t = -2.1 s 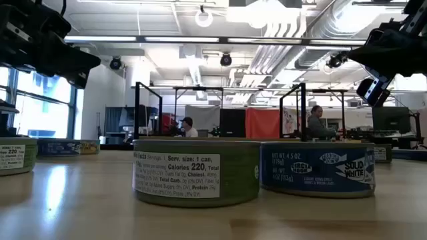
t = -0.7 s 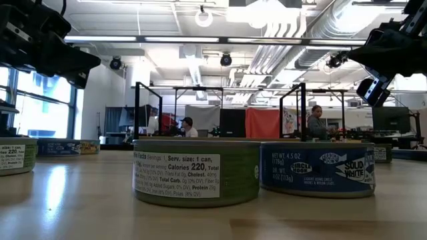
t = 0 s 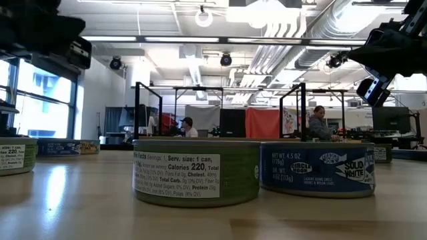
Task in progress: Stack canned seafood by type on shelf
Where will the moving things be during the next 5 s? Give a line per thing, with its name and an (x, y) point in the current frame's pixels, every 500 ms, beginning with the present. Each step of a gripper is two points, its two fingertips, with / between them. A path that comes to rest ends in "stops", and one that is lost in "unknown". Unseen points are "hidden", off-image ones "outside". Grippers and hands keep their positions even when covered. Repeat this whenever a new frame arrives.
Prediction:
green seafood can: hidden hidden hidden hidden hidden (181, 143) (181, 119) (178, 120) (173, 128) (170, 132) (168, 133)
robot's left gripper: (85, 29)/(85, 29) (127, 84)/(125, 84) (170, 108)/(164, 111) (183, 135)/(180, 147) (183, 146)/(180, 151) (180, 141)/(180, 142) (178, 102)/(178, 102) (194, 97)/(194, 97) (179, 123)/(179, 123) (173, 120)/(173, 121) (185, 107)/(186, 110)

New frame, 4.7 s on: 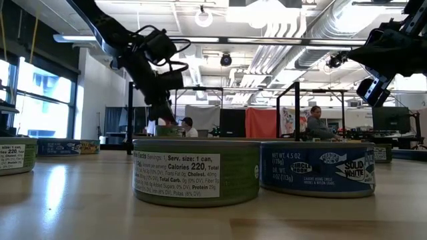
dark blue and white tuna can: hidden hidden hidden hidden hidden hidden hidden hidden (212, 137) (204, 129) (196, 124)
robot's left gripper: (172, 117)/(172, 120) (201, 100)/(201, 102) (222, 75)/(222, 74) (173, 42)/(170, 40) (148, 65)/(146, 64) (154, 56)/(153, 55) (156, 56)/(155, 55) (158, 69)/(154, 70) (177, 94)/(173, 100) (184, 113)/(175, 127) (193, 121)/(189, 134)
robot's right gripper: (348, 57)/(348, 57) (348, 57)/(348, 57) (348, 57)/(348, 57) (345, 53)/(345, 53) (326, 54)/(326, 54) (293, 71)/(293, 71) (256, 128)/(246, 124) (240, 153)/(239, 152) (224, 141)/(224, 141) (197, 106)/(197, 106) (194, 102)/(194, 102)

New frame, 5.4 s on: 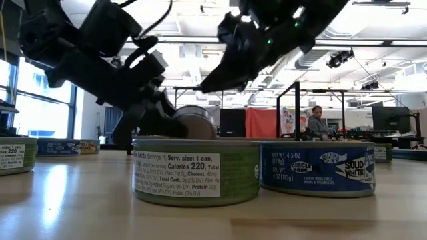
dark blue and white tuna can: (193, 125) (181, 89) (168, 53) (158, 47) (149, 61) (154, 69) (163, 75) (175, 69) (187, 63) (187, 51) (187, 51)
robot's left gripper: (186, 124)/(185, 131) (163, 61)/(159, 62) (159, 40)/(154, 39) (162, 43)/(157, 41) (161, 51)/(157, 50) (169, 51)/(165, 50) (166, 66)/(159, 67) (168, 66)/(165, 66) (167, 69)/(165, 68) (170, 60)/(165, 53) (172, 64)/(167, 56)
robot's right gripper: (203, 87)/(203, 90) (214, 70)/(210, 76) (187, 34)/(185, 41) (179, 29)/(180, 33) (183, 48)/(185, 50) (152, 69)/(157, 68) (178, 99)/(181, 100) (187, 72)/(189, 75) (186, 65)/(188, 68) (186, 56)/(187, 59) (189, 57)/(189, 60)

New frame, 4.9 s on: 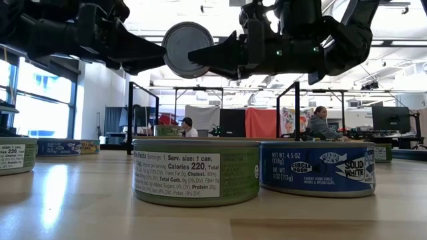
dark blue and white tuna can: (188, 50) (181, 57) (182, 73) (186, 108) (195, 109) (202, 106) (209, 104) (212, 118) (215, 131) (212, 132) (211, 132)
robot's left gripper: (171, 62)/(166, 54) (176, 72)/(172, 70) (175, 81)/(174, 81) (175, 111)/(174, 116) (181, 113)/(179, 118) (156, 115)/(154, 123) (146, 91)/(148, 98) stops
robot's right gripper: (189, 56)/(189, 60) (183, 62)/(184, 65) (184, 76)/(187, 79) (216, 93)/(216, 88) (187, 103)/(187, 95) (198, 102)/(198, 99) (205, 105)/(206, 101) (206, 126)/(207, 118) (206, 123)/(209, 118) (214, 123)/(214, 122) (212, 128)/(212, 128)

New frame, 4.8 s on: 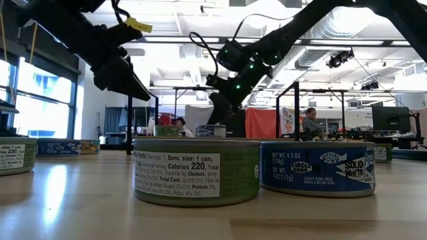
robot's left gripper: (146, 91)/(149, 98) (146, 91)/(149, 98) (139, 85)/(143, 94) (128, 82)/(134, 92) (135, 75)/(141, 85) (145, 73)/(149, 81) (152, 74)/(153, 81) (162, 64)/(164, 70) (168, 57)/(170, 60) (171, 57)/(171, 59) (183, 89)/(178, 90)
robot's right gripper: (211, 130)/(211, 130) (213, 128)/(213, 128) (188, 90)/(188, 90) (196, 48)/(196, 48) (346, 48)/(346, 48) (405, 80)/(407, 79) outside outside outside (280, 143)/(280, 143) (228, 76)/(228, 76)

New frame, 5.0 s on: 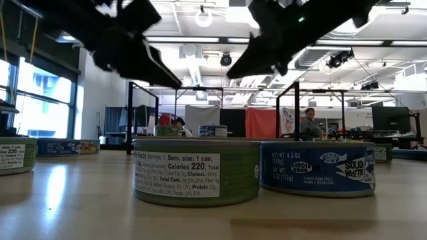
light blue and yellow tuna can: hidden hidden hidden hidden hidden hidden hidden (233, 135) (254, 100) (240, 112) (251, 125)
robot's left gripper: (183, 89)/(178, 90) (213, 120)/(207, 125) (225, 135)/(220, 140) (218, 137)/(209, 145) (213, 145)/(207, 150) (217, 143)/(216, 143) (228, 120)/(228, 120) (231, 115)/(231, 115) (214, 75)/(214, 75) (176, 71)/(176, 71) (173, 76)/(173, 76)
robot's right gripper: (228, 76)/(228, 76) (265, 78)/(266, 79) (290, 86)/(291, 88) (285, 91)/(287, 91) (277, 110)/(277, 106) (264, 126)/(258, 116) (258, 135)/(252, 119) (240, 149)/(240, 136) (260, 99)/(262, 95) (246, 112)/(246, 107) (259, 129)/(258, 122)

